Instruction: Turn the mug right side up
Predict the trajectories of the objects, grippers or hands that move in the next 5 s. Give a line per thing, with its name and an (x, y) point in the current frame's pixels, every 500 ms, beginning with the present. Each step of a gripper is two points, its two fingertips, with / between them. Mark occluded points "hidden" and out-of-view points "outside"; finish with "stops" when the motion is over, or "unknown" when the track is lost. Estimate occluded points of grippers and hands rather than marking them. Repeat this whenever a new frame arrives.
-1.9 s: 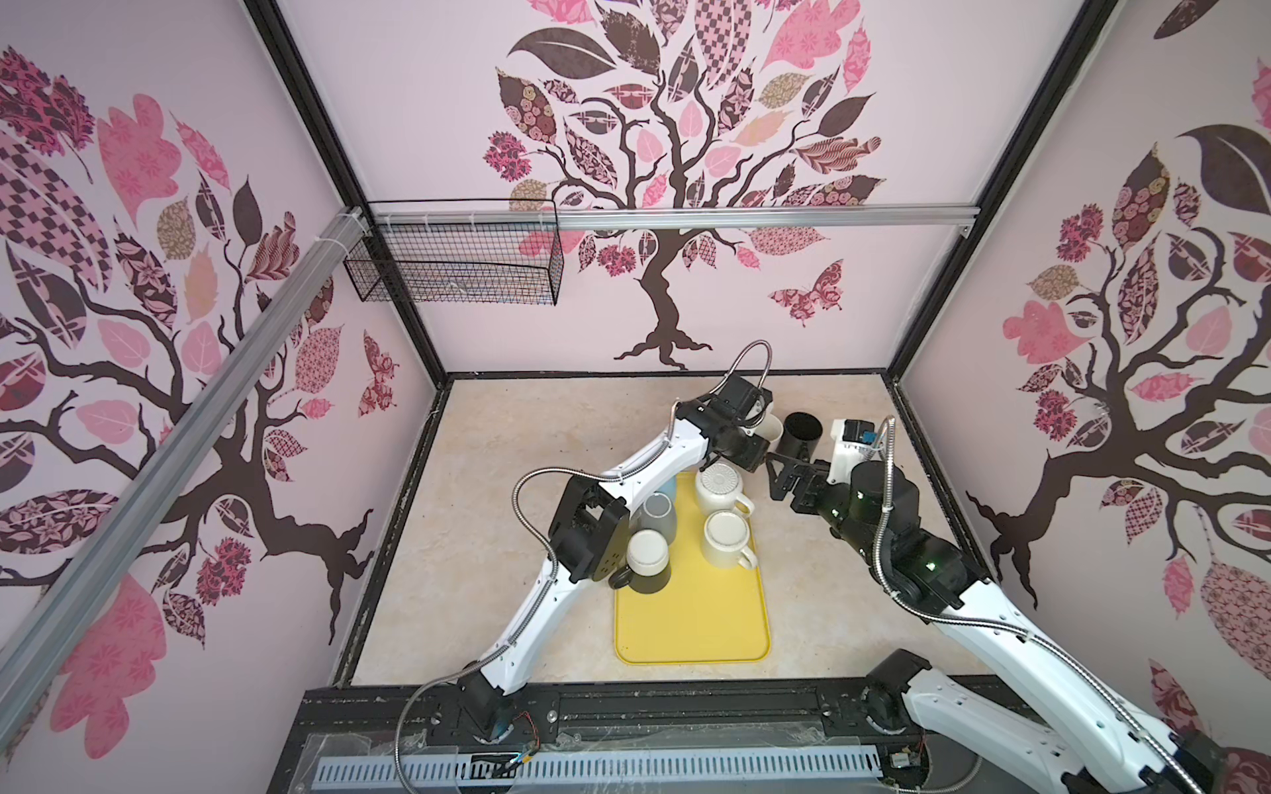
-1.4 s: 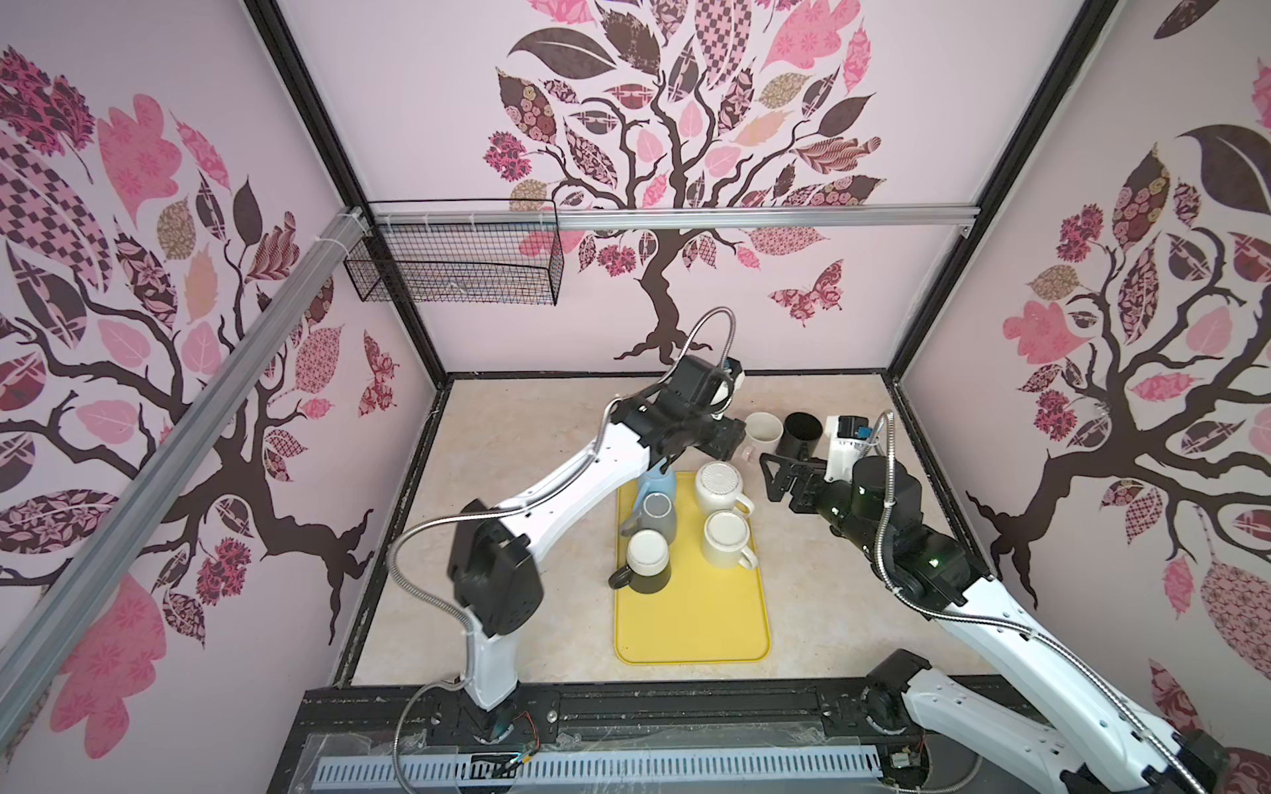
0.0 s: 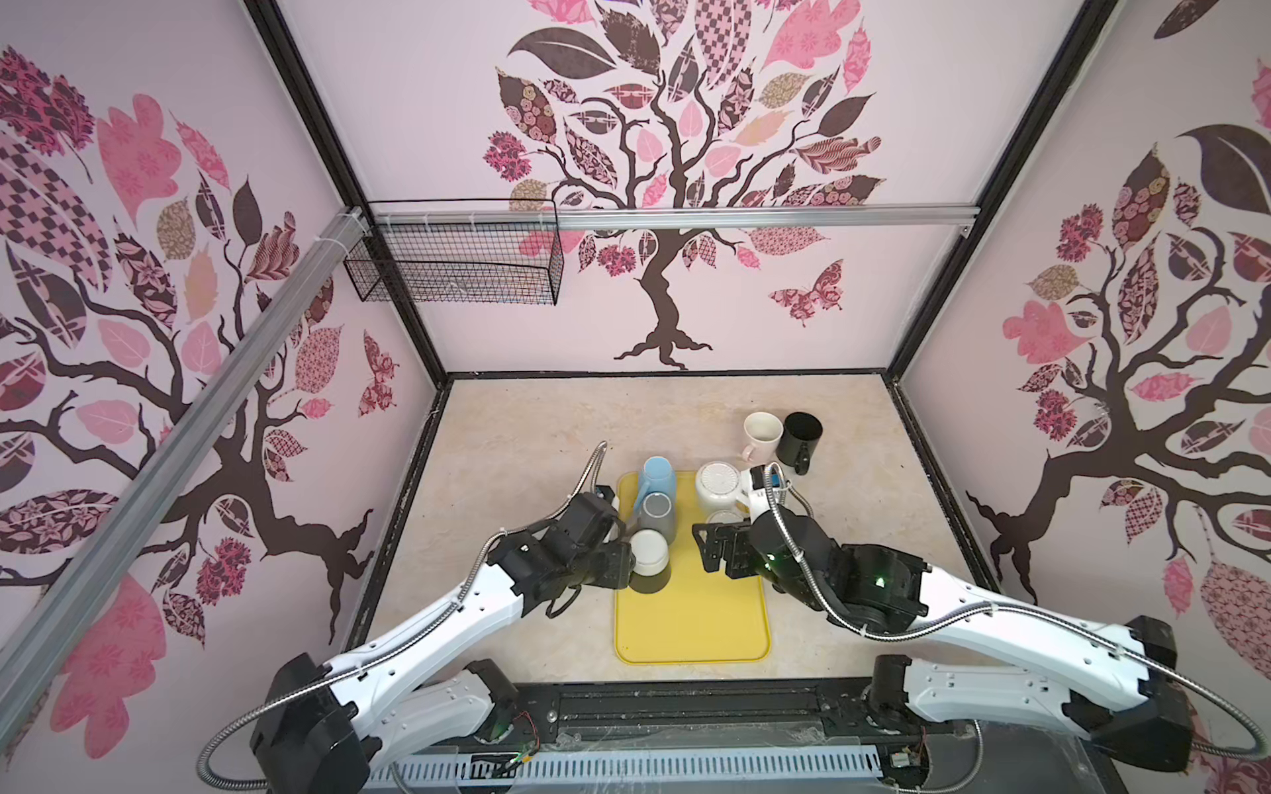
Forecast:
black mug with white base: (645, 562) (661, 562) (665, 562) stops
left gripper: (620, 540)/(632, 568) (632, 544)/(643, 568) (635, 546)/(646, 570) (639, 550)/(650, 573) (644, 557)/(657, 579) (648, 562)/(661, 584) (652, 564)/(663, 582) (656, 567)/(666, 580) (659, 570)/(668, 581) stops

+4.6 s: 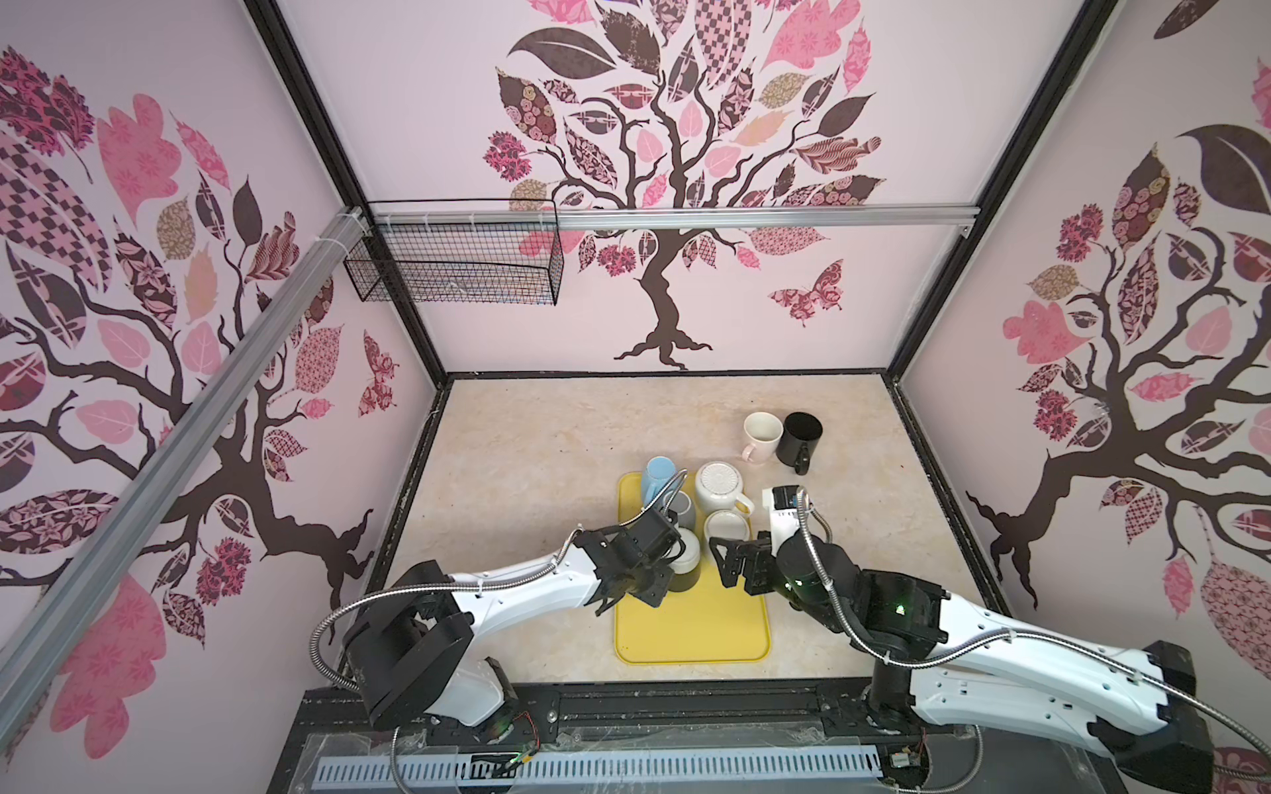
black mug with white base: (677, 560) (673, 560) (672, 561) (671, 562) (664, 553) (638, 500) (643, 468) (683, 463) (696, 460) stops
left gripper: (661, 574)/(669, 584) (663, 576)/(673, 586) (664, 577)/(674, 587) (665, 579)/(675, 589) (661, 576)/(670, 584) (637, 527)/(645, 534) (642, 499)/(647, 505) (678, 497)/(683, 503) (690, 494)/(696, 500) stops
right gripper: (711, 540)/(725, 584) (711, 540)/(725, 584) (711, 540)/(725, 584) (711, 540)/(725, 584) (715, 543)/(725, 583) (725, 550)/(718, 572) (725, 546)/(712, 560) (715, 531)/(709, 549) (713, 519)/(708, 535) (713, 505)/(707, 519) (708, 500)/(703, 513)

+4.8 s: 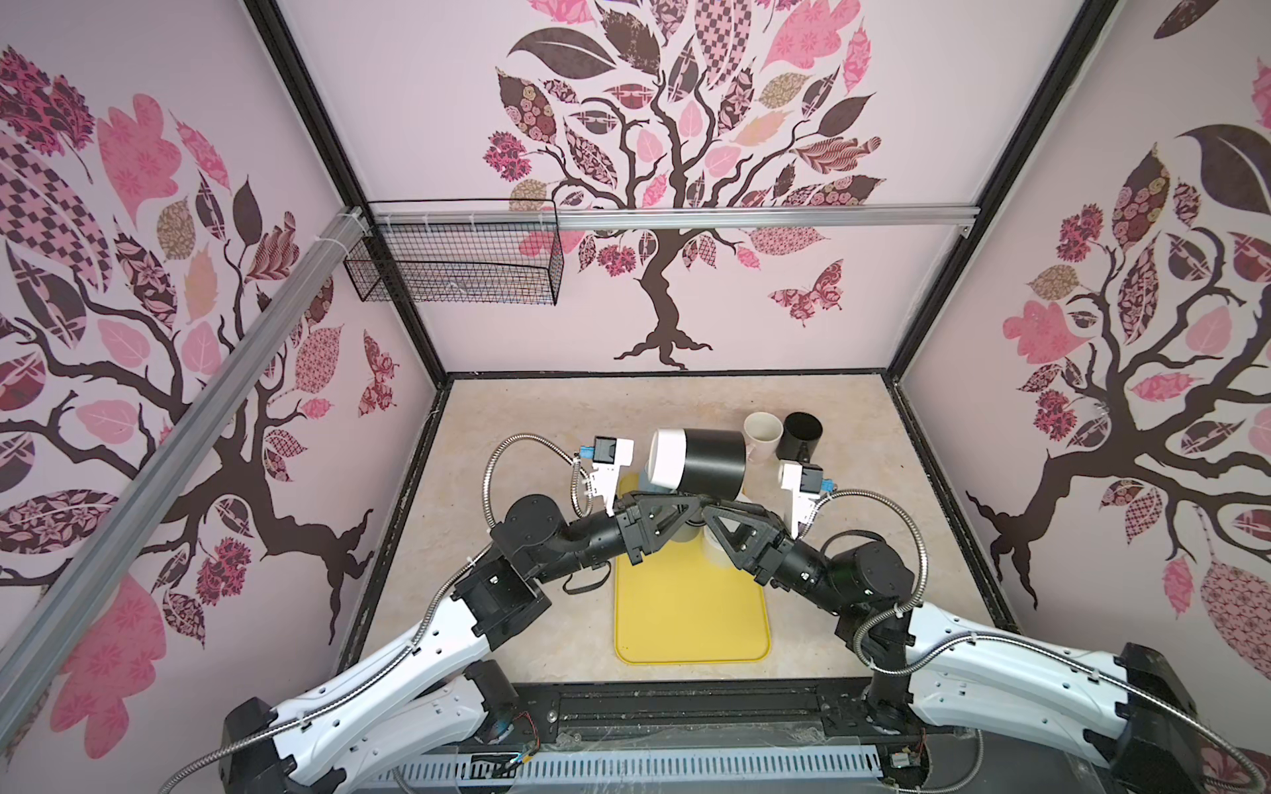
black mug with white base: (697, 464) (692, 464) (687, 464) (693, 436) (711, 381) (719, 375) (719, 390) (725, 401) (723, 417) stops
left gripper: (691, 498)/(697, 504) (688, 496)/(695, 505) (685, 494)/(693, 506) (638, 500)/(652, 509) (618, 507)/(630, 515) stops
right gripper: (709, 500)/(703, 514) (706, 500)/(702, 511) (703, 500)/(701, 508) (703, 470)/(698, 476) (714, 409)/(706, 415) (722, 398)/(714, 403) (719, 409)/(711, 413) (723, 419)/(715, 423) (721, 435)/(713, 437) stops

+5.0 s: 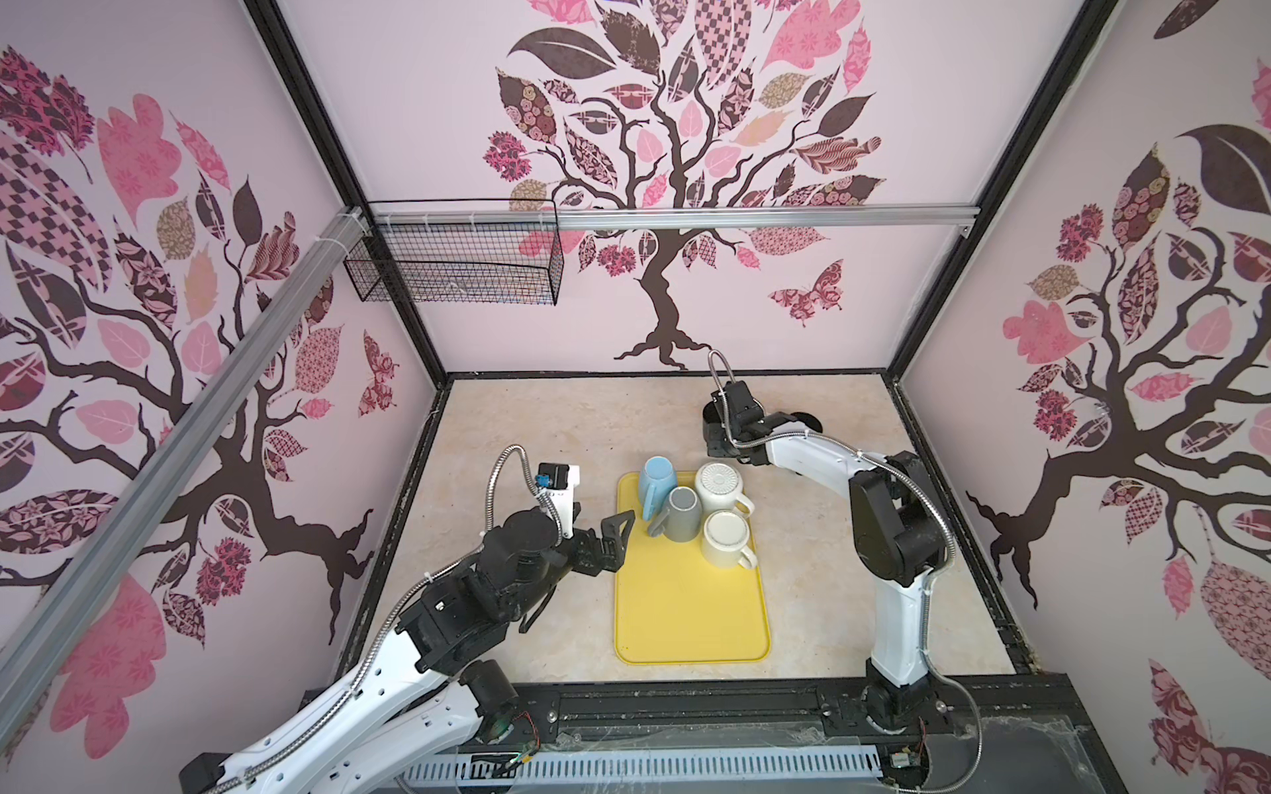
right gripper: (729, 437)/(709, 441) (736, 426)/(718, 439) (747, 424)/(729, 444) (748, 452)/(734, 470) (756, 479)/(742, 495) (751, 498)/(732, 516) (749, 513)/(729, 531) (749, 525)/(729, 543) (746, 536)/(729, 551) stops

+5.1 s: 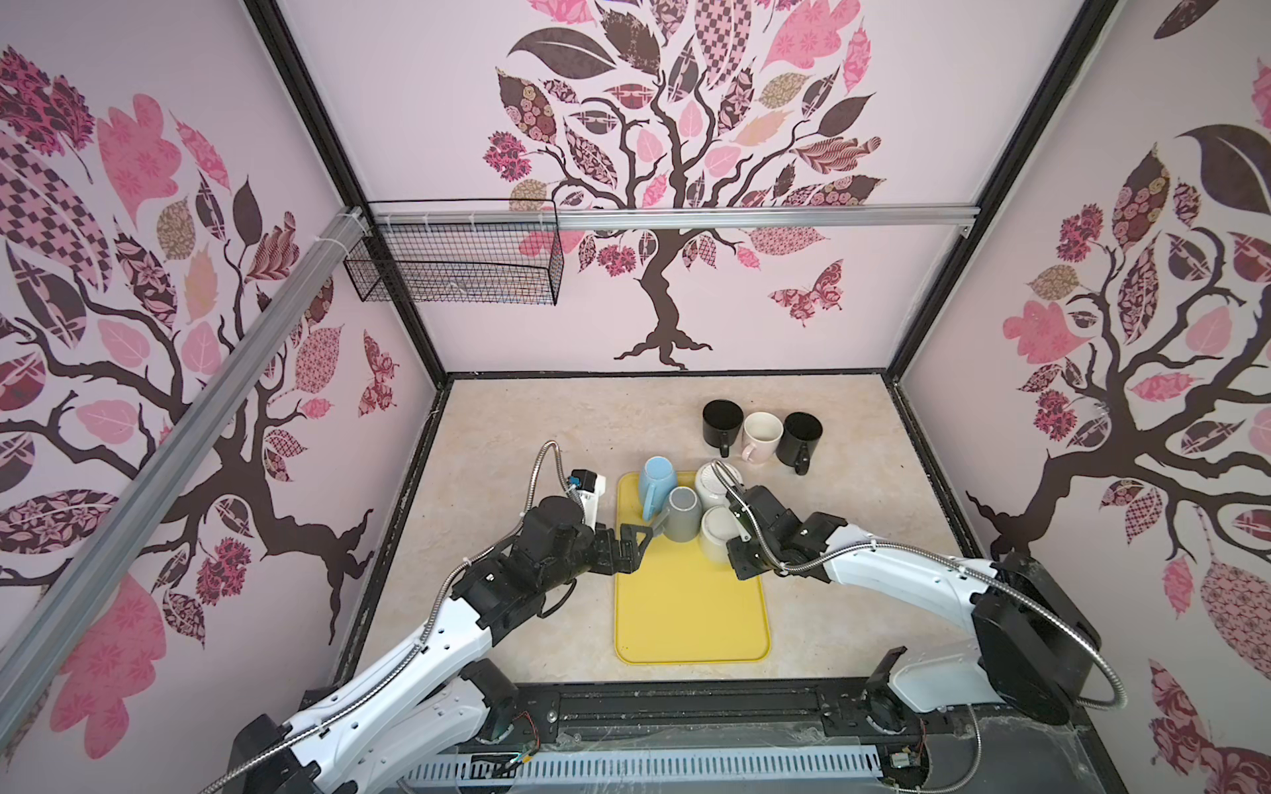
white mug with red interior: (725, 536) (726, 535) (727, 536) (726, 535) (713, 504) (695, 484) (681, 469) (678, 463) (670, 465) (663, 466) (654, 471)
left gripper: (645, 524)/(653, 532) (644, 524)/(652, 532) (643, 524)/(651, 532) (641, 524)/(650, 532) (633, 524)/(643, 532) (638, 516)/(648, 526) (649, 501)/(661, 511) stops
right gripper: (739, 542)/(729, 552) (738, 542)/(729, 551) (737, 543)/(729, 551) (735, 546)/(728, 554) (725, 528)/(720, 536) (707, 511)/(703, 519) (692, 499)/(688, 505) (688, 496)/(684, 502) (680, 496)/(678, 503) (671, 496)/(671, 507) (669, 498)/(666, 513)

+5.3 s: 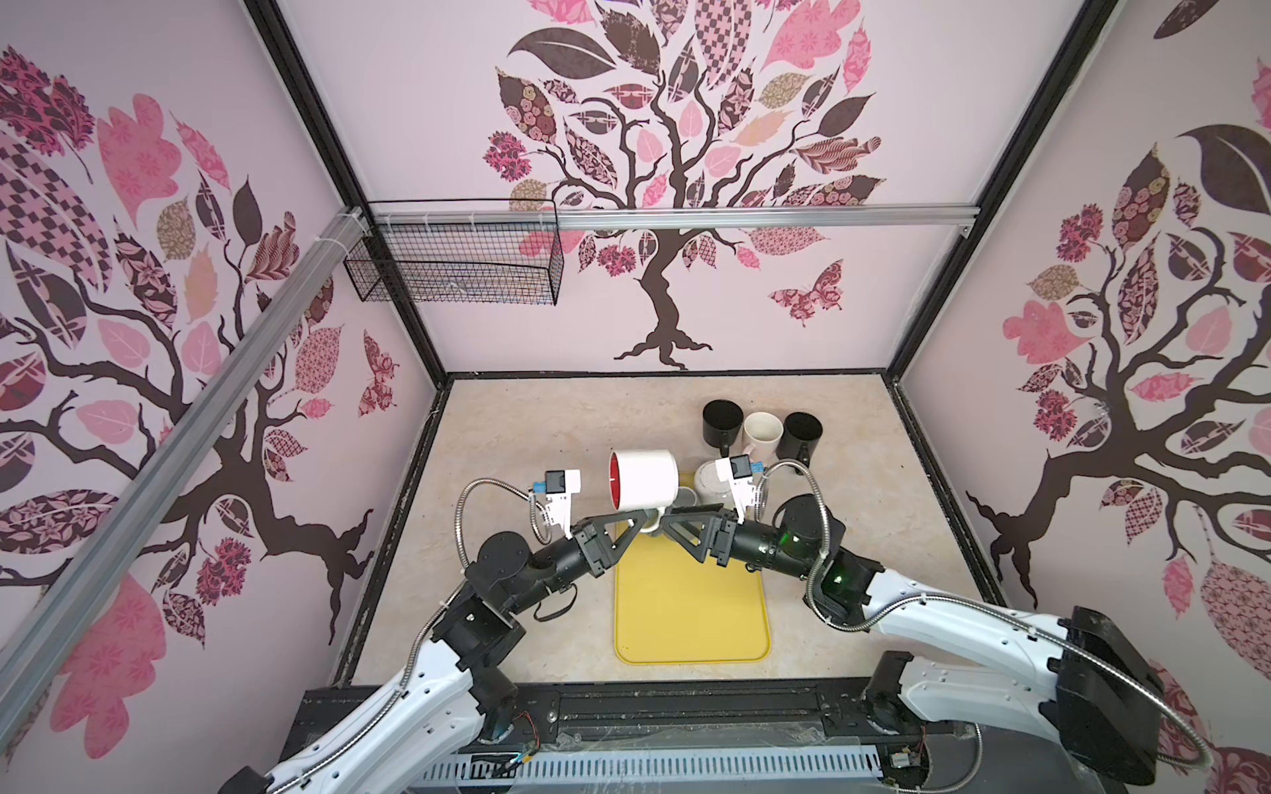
white mug with red interior: (643, 480) (624, 476) (621, 468) (618, 460) (622, 447) (620, 429) (617, 410) (639, 401) (654, 401) (667, 403) (667, 407)
left gripper: (643, 512)/(647, 518) (622, 508)/(626, 514) (621, 499)/(625, 505) (614, 487)/(620, 493) (618, 473)/(624, 479) (618, 453)/(625, 457) (613, 430)/(621, 434) (633, 418)/(641, 422) (649, 413)/(656, 417) (663, 413)/(671, 415) (663, 417)/(671, 419)
right gripper: (669, 506)/(659, 522) (699, 522)/(687, 534) (711, 526)/(697, 538) (707, 532)/(693, 544) (707, 536)/(695, 549) (702, 544)/(690, 558) (701, 548)/(687, 562) (702, 545)/(688, 559) (716, 533)/(702, 545) (731, 516)/(717, 526) (731, 516)/(717, 526)

